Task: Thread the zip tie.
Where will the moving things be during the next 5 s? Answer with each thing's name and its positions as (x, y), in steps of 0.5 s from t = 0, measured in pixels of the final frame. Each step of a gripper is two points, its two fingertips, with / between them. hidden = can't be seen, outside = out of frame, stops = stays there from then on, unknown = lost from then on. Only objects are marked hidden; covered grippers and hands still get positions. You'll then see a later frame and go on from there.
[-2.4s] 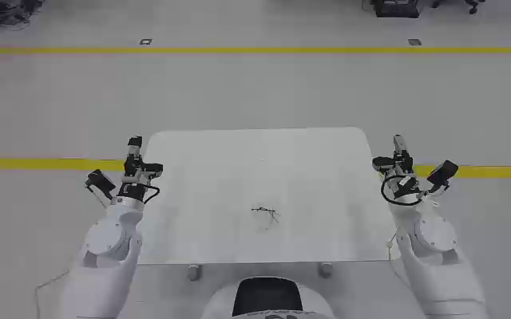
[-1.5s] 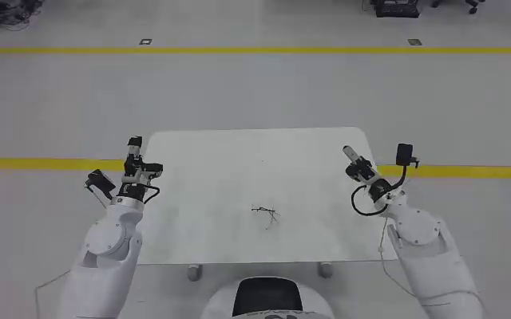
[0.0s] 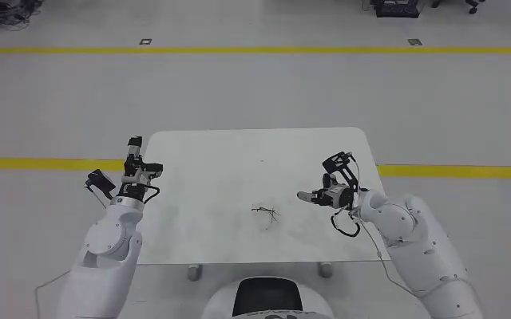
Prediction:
robot's right gripper: (296, 196)/(324, 180) (282, 212)/(308, 183) (277, 220)/(300, 188) (264, 225)/(282, 188) (262, 226)/(281, 189) (260, 224)/(278, 187) (261, 227)/(279, 194) (261, 227)/(279, 195) (260, 227)/(278, 195) (259, 230)/(277, 198) (258, 225)/(275, 195)

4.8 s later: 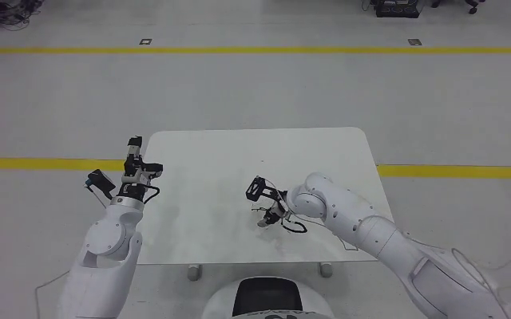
robot's right gripper: (258, 228)/(276, 195) (261, 218)/(269, 203) (260, 215)/(264, 207) (260, 214)/(264, 208) (261, 214)/(265, 207) (260, 213)/(263, 207) (261, 209)/(261, 209) (259, 208)/(259, 208) (264, 205)/(264, 205) (266, 203)/(266, 203) (262, 200)/(263, 200)

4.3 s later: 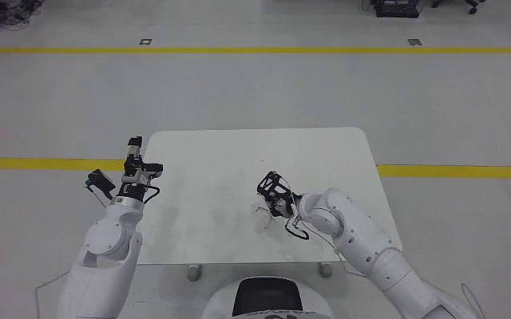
black zip tie: (269, 203) (267, 202) (264, 200) (264, 199) (266, 196) (268, 193) (273, 189) (274, 185) (274, 185) (277, 188) (277, 190)
robot's left gripper: (155, 166)/(136, 138) (155, 166)/(136, 138) (155, 166)/(136, 138) (155, 166)/(136, 138) (165, 169)/(167, 149) (189, 174)/(195, 160) (202, 177)/(216, 169) (223, 183)/(248, 182) (239, 187)/(266, 194) (242, 184)/(270, 198) (235, 181)/(268, 206)
robot's right gripper: (266, 203)/(266, 203) (264, 201)/(264, 201) (262, 200)/(262, 200) (262, 200)/(262, 200) (265, 196)/(265, 196) (268, 192)/(268, 192) (271, 188)/(271, 188) (273, 185)/(273, 185) (273, 186)/(273, 186) (275, 186)/(275, 187) (277, 188)/(277, 188)

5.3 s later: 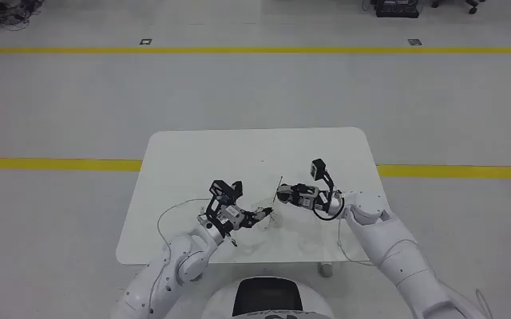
robot's left gripper: (238, 183)/(271, 210) (243, 186)/(275, 213) (240, 184)/(272, 212) (240, 184)/(272, 212) (240, 184)/(272, 212) (240, 181)/(273, 216) (245, 176)/(273, 214) (251, 172)/(272, 212) (257, 173)/(270, 215) (261, 176)/(268, 219) (263, 178)/(267, 221)

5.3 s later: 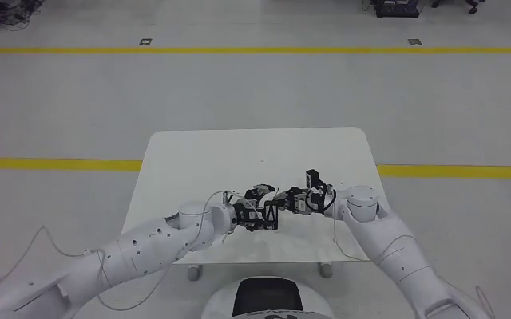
black zip tie: (273, 197) (272, 198) (272, 197) (272, 197) (271, 198) (268, 198) (260, 195) (258, 192) (257, 192) (261, 195) (267, 195)
robot's left gripper: (268, 182)/(268, 226) (269, 182)/(269, 227) (268, 185)/(269, 217) (270, 198)/(270, 203) (270, 197)/(270, 205) (269, 200)/(269, 200) (260, 194)/(260, 194) (258, 190)/(258, 191) (257, 189)/(257, 189) (261, 194)/(261, 194) (264, 193)/(265, 194)
robot's right gripper: (272, 197)/(272, 198) (272, 198)/(272, 199) (272, 198)/(272, 198) (271, 197)/(271, 198) (271, 198)/(271, 198) (271, 198)/(271, 200) (281, 177)/(281, 211) (290, 181)/(290, 211) (294, 186)/(294, 210) (294, 199)/(298, 210) (291, 197)/(294, 207)

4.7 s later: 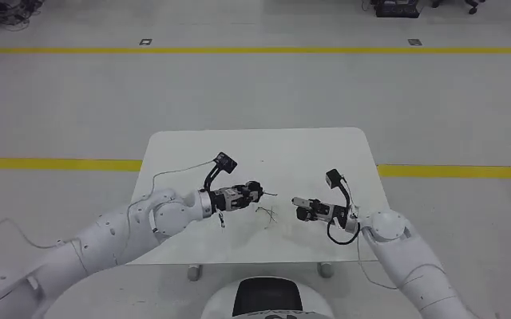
black zip tie: (263, 193) (271, 197) (271, 192) stops
robot's left gripper: (261, 190)/(262, 190) (266, 193)/(266, 193) (264, 188)/(264, 188) (265, 187)/(265, 187) (265, 191)/(265, 191) (264, 187)/(264, 186) (264, 187)/(264, 186) (264, 187)/(264, 187) (264, 187)/(264, 187) (263, 192)/(262, 181) (263, 203)/(262, 183)
robot's right gripper: (293, 199)/(297, 210) (290, 196)/(293, 205) (296, 196)/(292, 206) (299, 191)/(293, 203) (302, 186)/(288, 202) (292, 190)/(284, 199) (291, 191)/(286, 197) (290, 191)/(286, 196) stops

